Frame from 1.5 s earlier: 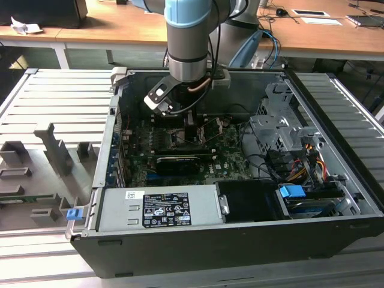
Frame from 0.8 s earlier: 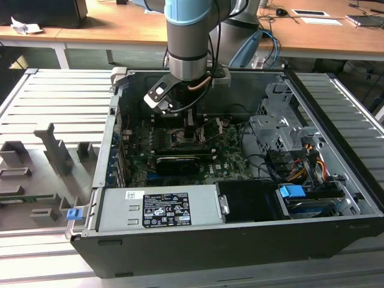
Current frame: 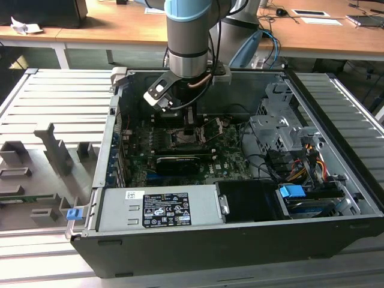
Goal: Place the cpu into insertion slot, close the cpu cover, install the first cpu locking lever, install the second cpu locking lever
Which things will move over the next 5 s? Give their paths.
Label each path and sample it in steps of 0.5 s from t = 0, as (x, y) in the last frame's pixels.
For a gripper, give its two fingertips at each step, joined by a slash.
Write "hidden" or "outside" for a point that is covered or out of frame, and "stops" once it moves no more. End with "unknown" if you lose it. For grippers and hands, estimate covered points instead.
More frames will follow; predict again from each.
gripper: (188, 137)/(188, 137) (190, 137)/(190, 137) (192, 137)/(192, 137) (193, 130)/(193, 130) (195, 123)/(195, 123) (202, 123)/(202, 123) (207, 123)/(207, 122) (211, 122)/(211, 122) (215, 122)/(215, 122) (219, 122)/(219, 122) (222, 122)/(221, 122)

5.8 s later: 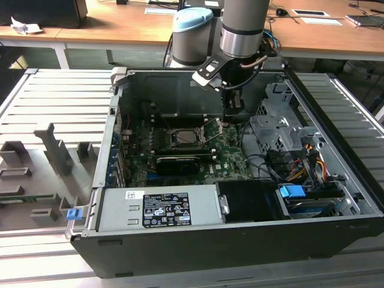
metal cpu cover: (211, 130) (211, 130) (210, 130) (210, 130) (209, 129) (208, 128) (206, 128) (205, 127) (202, 127) (195, 131) (186, 137)
gripper: (227, 124)/(227, 124) (228, 126)/(228, 126) (229, 128)/(229, 128) (226, 129)/(226, 129) (222, 129)/(222, 129) (220, 129)/(220, 129) (217, 129)/(217, 129) (214, 130)/(213, 129) (210, 130)/(210, 130) (206, 130)/(206, 130) (203, 133)/(203, 132)

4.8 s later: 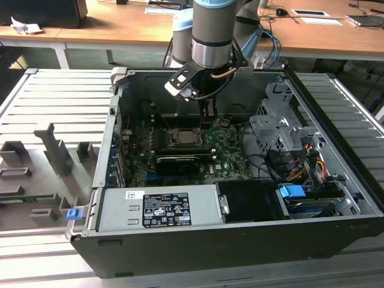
gripper: (204, 132)/(204, 131) (199, 134)/(199, 134) (188, 134)/(188, 134) (185, 134)/(185, 134) (183, 134)/(183, 134) (183, 133)/(183, 133) (183, 130)/(183, 130) (184, 124)/(184, 124) (184, 120)/(184, 120) stops

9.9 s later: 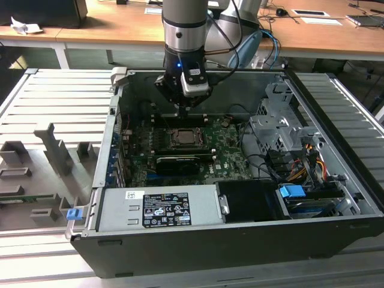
cpu locking lever: (166, 122) (166, 122) (166, 122) (166, 122) (166, 122) (166, 122) (166, 122) (166, 122) (166, 122) (169, 122) (174, 123)
gripper: (183, 120)/(182, 120) (182, 120)/(182, 120) (182, 120)/(182, 120) (181, 120)/(181, 120) (172, 121)/(172, 121) (164, 122)/(163, 122) (156, 123)/(156, 123) (154, 122)/(154, 122) (153, 119)/(153, 119) (155, 117)/(155, 118) (163, 117)/(162, 117)

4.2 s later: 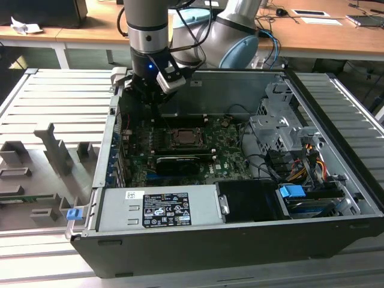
cpu locking lever: (166, 122) (171, 122) (175, 123) (180, 123) (182, 124) stops
gripper: (153, 118)/(153, 118) (157, 117)/(157, 117) (166, 118)/(166, 118) (176, 119)/(176, 119) (181, 119)/(181, 119) (181, 121)/(181, 121) (183, 122)/(183, 122) (184, 123)/(184, 123) (186, 123)/(186, 123) (188, 124)/(187, 124) (189, 125)/(189, 125)

